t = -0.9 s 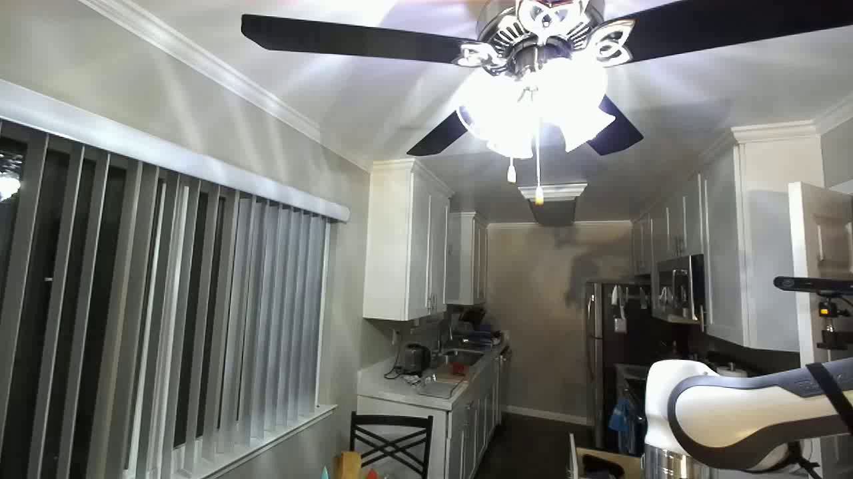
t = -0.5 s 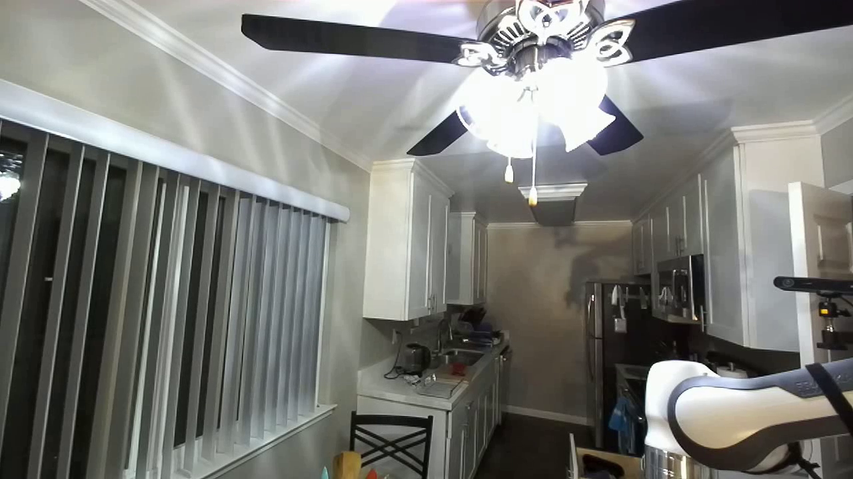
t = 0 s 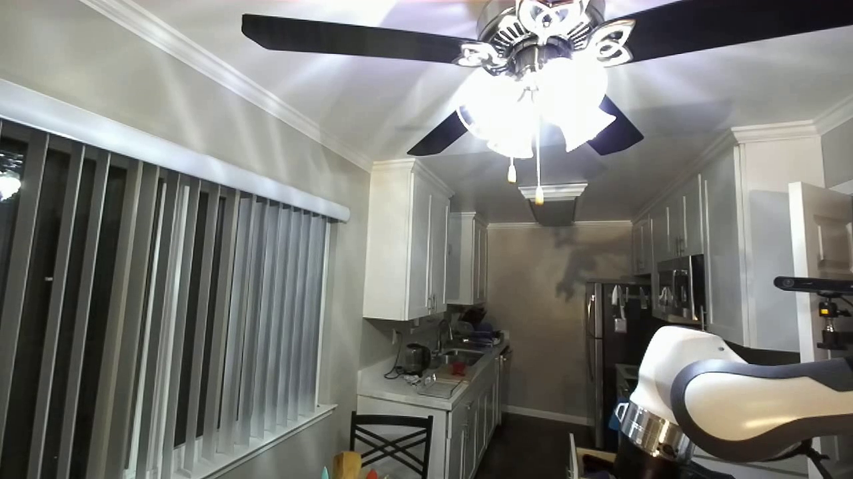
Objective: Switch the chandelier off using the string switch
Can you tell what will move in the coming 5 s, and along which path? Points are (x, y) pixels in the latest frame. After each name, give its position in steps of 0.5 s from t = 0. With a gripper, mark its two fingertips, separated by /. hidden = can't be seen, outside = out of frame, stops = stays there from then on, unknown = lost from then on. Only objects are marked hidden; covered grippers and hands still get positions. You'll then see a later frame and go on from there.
gripper: outside (564, 434)/(533, 438) (555, 314)/(521, 306) (558, 301)/(522, 293) (562, 257)/(526, 242) (569, 205)/(532, 189) (568, 205)/(530, 194) (565, 210)/(526, 199) (565, 210)/(526, 199) (566, 191)/(527, 180) (575, 196)/(536, 188)

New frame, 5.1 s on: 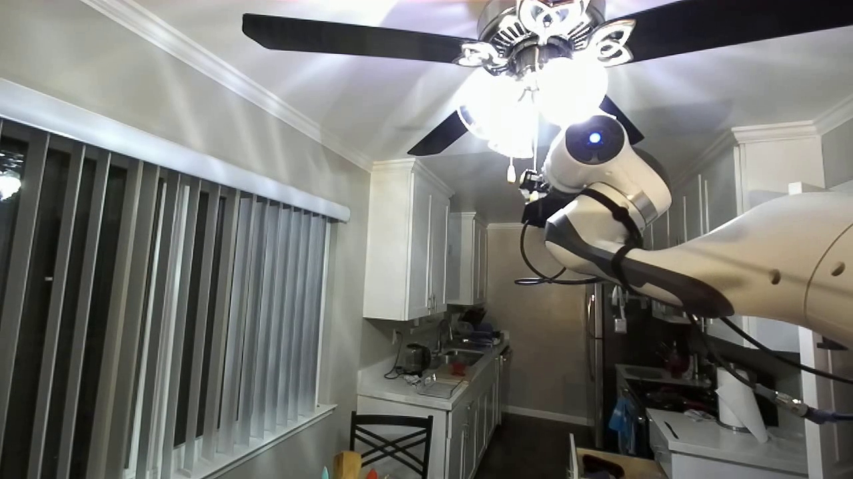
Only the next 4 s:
gripper: (574, 198)/(535, 190) (566, 202)/(528, 195) (554, 190)/(524, 186) (543, 192)/(531, 191) (544, 194)/(537, 193) (547, 198)/(541, 198) (549, 200)/(540, 201) (563, 218)/(535, 222) (578, 232)/(539, 239)

